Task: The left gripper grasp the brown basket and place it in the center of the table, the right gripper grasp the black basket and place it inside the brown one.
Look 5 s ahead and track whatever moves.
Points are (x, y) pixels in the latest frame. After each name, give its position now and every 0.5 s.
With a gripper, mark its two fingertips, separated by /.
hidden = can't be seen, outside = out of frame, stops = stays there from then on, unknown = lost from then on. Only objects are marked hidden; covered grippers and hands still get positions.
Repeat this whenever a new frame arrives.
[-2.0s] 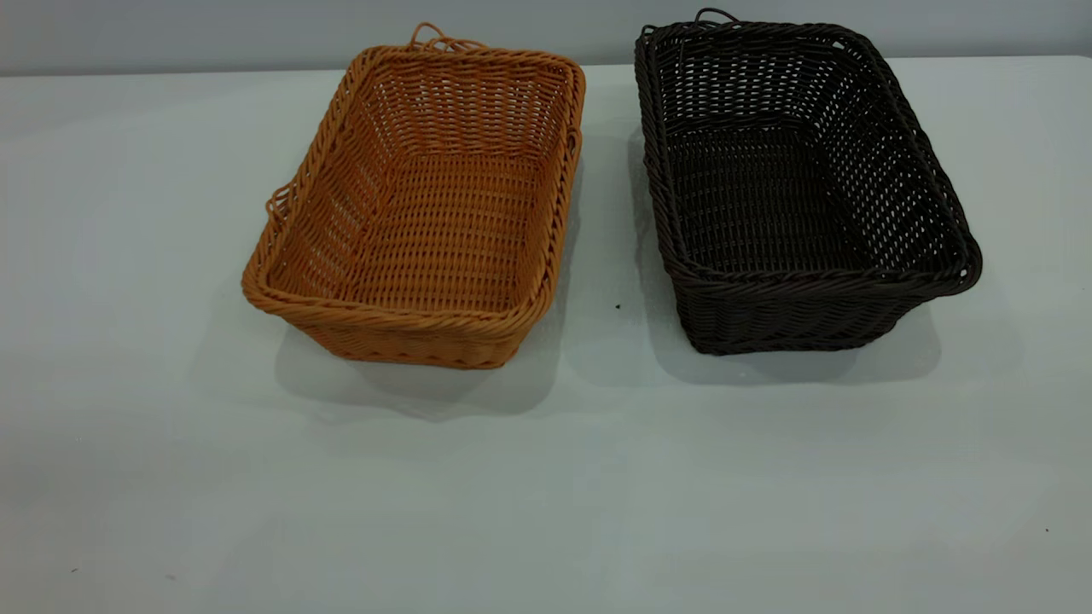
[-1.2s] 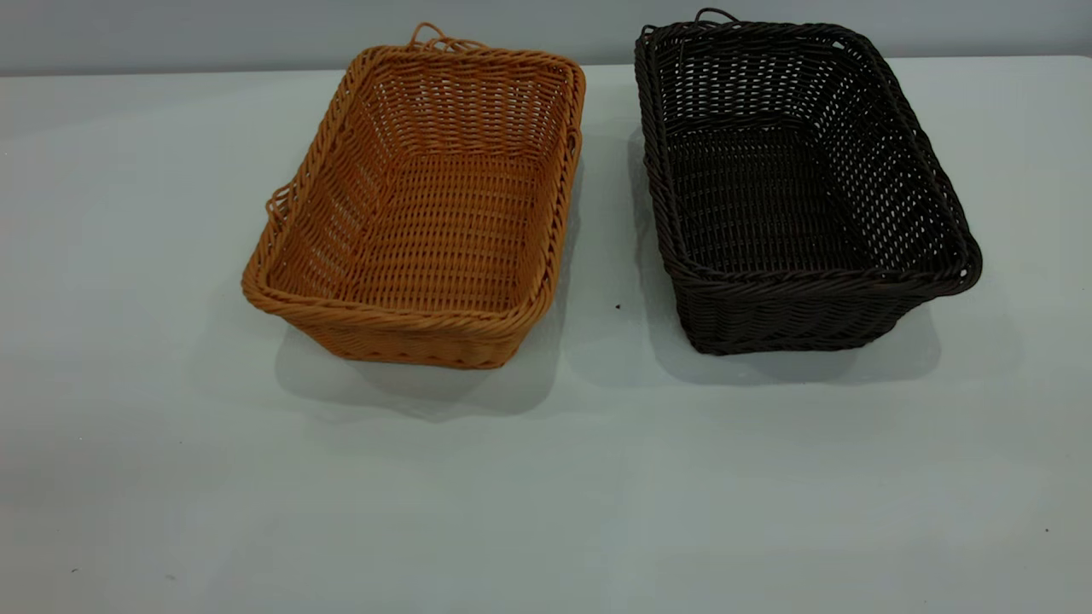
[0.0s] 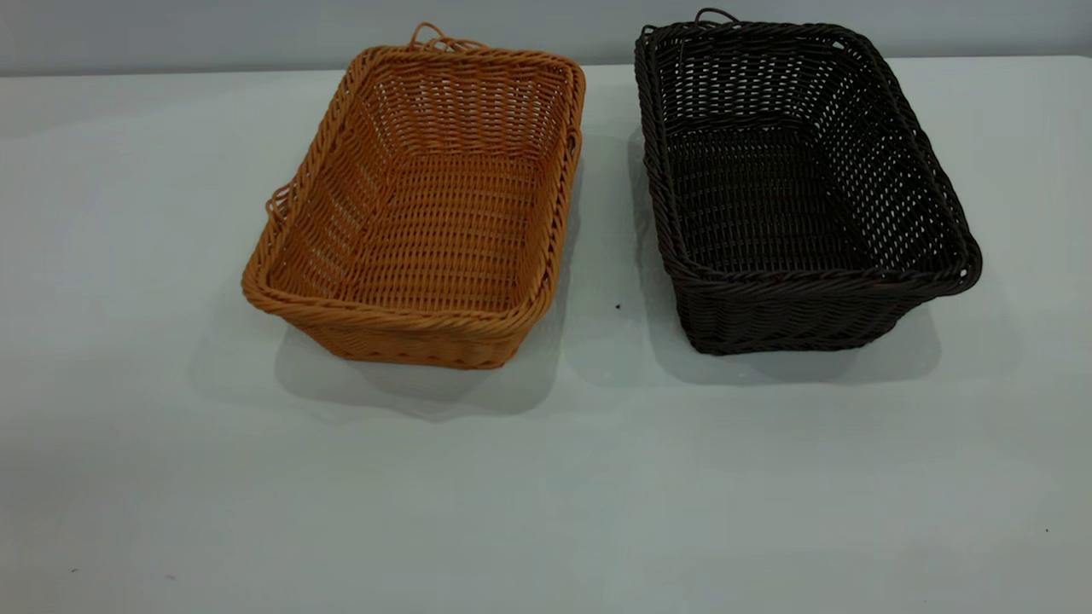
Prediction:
brown wicker basket: (427, 211) (427, 211) (427, 211) (427, 211) (427, 211) (427, 211) (427, 211) (427, 211) (427, 211) (427, 211) (449, 223)
black wicker basket: (792, 189) (792, 189) (792, 189) (792, 189) (792, 189) (792, 189) (792, 189) (792, 189) (792, 189) (792, 181) (807, 129)
robot's left gripper: outside outside outside outside outside outside (46, 75)/(131, 77) (270, 119)/(338, 127) (299, 182)/(356, 188) (324, 188)/(335, 189) (325, 191)/(334, 192)
robot's right gripper: outside outside (973, 209)/(1060, 256) (667, 212)/(733, 298) (686, 243)/(725, 325) (778, 267)/(804, 338) (785, 274)/(807, 342) (782, 274)/(805, 342) (788, 275)/(809, 338) (801, 300)/(805, 311) (907, 117)/(910, 128)

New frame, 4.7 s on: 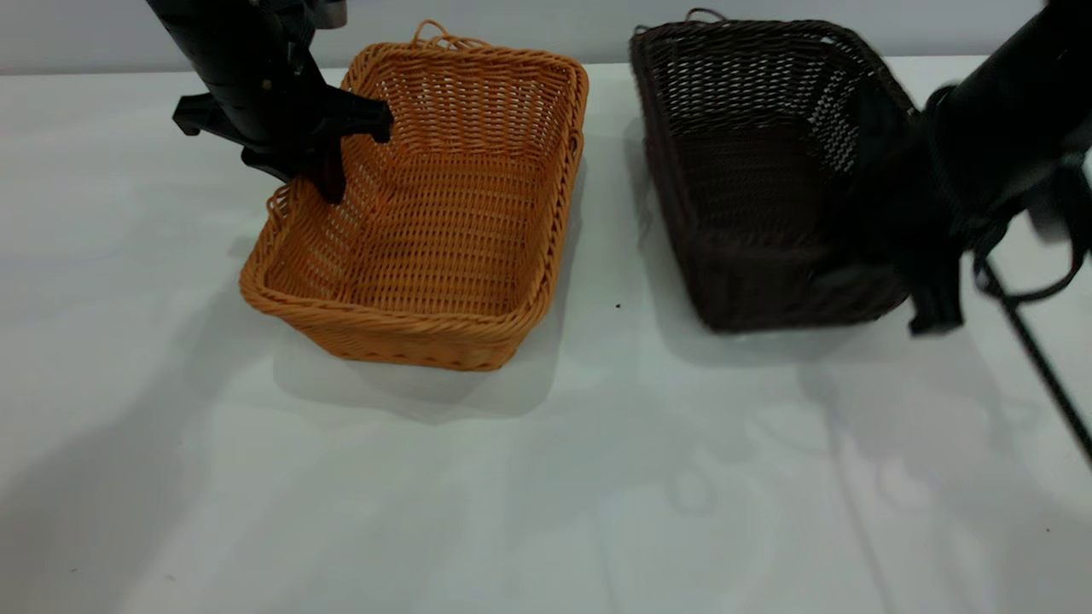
brown wicker basket: (427, 211) (467, 233) (506, 254) (519, 265) (527, 275) (527, 275) (527, 275) (536, 275) (551, 275) stops
black wicker basket: (792, 174) (819, 94) (845, 19) (854, 6) (870, 0) (873, 0) (636, 112) (526, 204) (547, 225) stops
robot's left gripper: (324, 191)/(334, 192) (349, 183)/(357, 187) (506, 154)/(506, 163) (537, 165)/(537, 175) (552, 126)/(553, 167) outside outside outside outside outside outside
robot's right gripper: (815, 266)/(818, 276) (956, 10)/(960, 22) (1006, 12)/(1013, 22) (1012, 4)/(1019, 14) outside outside (742, 95)/(751, 102) (722, 222)/(732, 227) (739, 228)/(770, 237) (740, 163)/(805, 178) outside

